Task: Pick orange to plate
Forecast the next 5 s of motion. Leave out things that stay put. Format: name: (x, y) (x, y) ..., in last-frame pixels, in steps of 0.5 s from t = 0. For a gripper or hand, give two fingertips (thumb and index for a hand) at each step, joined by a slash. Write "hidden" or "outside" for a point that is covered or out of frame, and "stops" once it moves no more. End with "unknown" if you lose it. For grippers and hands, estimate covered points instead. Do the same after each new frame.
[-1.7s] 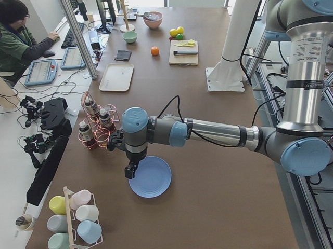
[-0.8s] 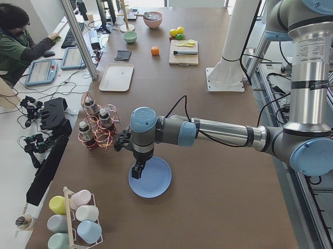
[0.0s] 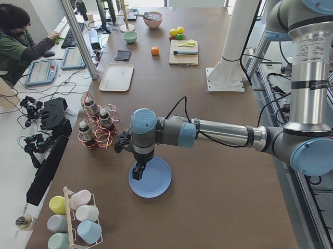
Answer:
person's hand: (57, 34)/(61, 34) (56, 34)/(59, 35) (55, 33)/(58, 33) (53, 32)/(57, 31) (51, 33)/(55, 32) (49, 35)/(52, 35) (49, 35)/(52, 35) (49, 35)/(53, 34) (50, 34)/(53, 33) (51, 34)/(54, 35) (51, 35)/(55, 37)
robot's left gripper: (139, 177)/(148, 160) (139, 177)/(148, 160) (139, 177)/(148, 160) (139, 177)/(147, 159) (138, 176)/(147, 159) (138, 176)/(147, 159) (138, 177)/(147, 160) (136, 175)/(145, 159) (130, 170)/(140, 154) (130, 175)/(140, 159) (135, 199)/(144, 181)

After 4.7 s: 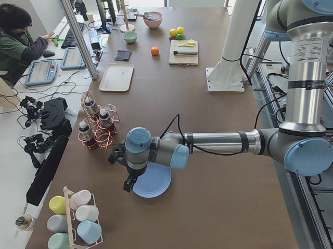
blue plate: (150, 177) (150, 177) (150, 177) (150, 177) (151, 175) (155, 172) (153, 152) (151, 133) (156, 114) (163, 95) (170, 76)
robot's left gripper: (131, 188)/(141, 171) (139, 204)/(148, 186) (146, 206)/(153, 188) (149, 202)/(156, 186) (151, 201)/(157, 186) (153, 195)/(155, 192) (149, 185)/(149, 184) (145, 157)/(145, 156) (151, 119)/(152, 118) (160, 89)/(160, 88) (172, 81)/(172, 80)
robot's right gripper: (161, 0)/outside outside (157, 2)/outside (157, 4)/(157, 0) (157, 5)/(157, 1) (157, 4)/(157, 0) (157, 4)/(157, 0) (157, 4)/(157, 1) (158, 7)/(157, 4) (157, 12)/(158, 9) (157, 20)/(158, 16)

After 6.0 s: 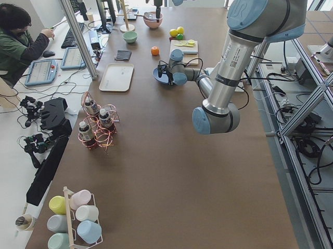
orange: (155, 51) (155, 51) (155, 51) (155, 51) (155, 51) (155, 50) (154, 48) (157, 55) (162, 63) (166, 72) (166, 74)
robot's left gripper: (169, 85)/(169, 85) (167, 85)/(166, 79) (159, 84)/(159, 73) (145, 90)/(149, 80) (137, 92)/(141, 82) (134, 93)/(138, 81) (131, 94)/(136, 83) (122, 104)/(129, 93) (114, 120)/(122, 108) (110, 129)/(120, 116) (118, 147)/(128, 133)
robot's right gripper: (158, 24)/(159, 20) (158, 25)/(159, 21) (157, 32)/(158, 27) (156, 42)/(157, 37) (155, 51)/(156, 46) (155, 54)/(156, 49) (153, 51)/(155, 47) (160, 56)/(162, 51) (169, 68)/(170, 63) (167, 76)/(169, 70) (165, 77)/(167, 71)

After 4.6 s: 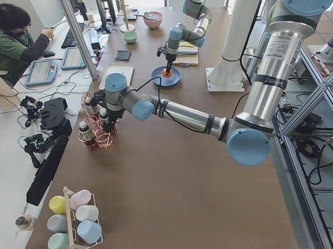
robot's left gripper: (110, 132)/(120, 119) (121, 150)/(132, 136) (137, 171)/(147, 155) (142, 181)/(151, 164) (137, 177)/(147, 160) (138, 175)/(147, 158) (143, 176)/(151, 159) (146, 179)/(154, 161) stops
robot's right gripper: (167, 76)/(168, 71) (165, 77)/(167, 71) (162, 73)/(165, 67) (154, 45)/(158, 40) (153, 14)/(155, 9) outside outside outside (161, 1)/outside stops

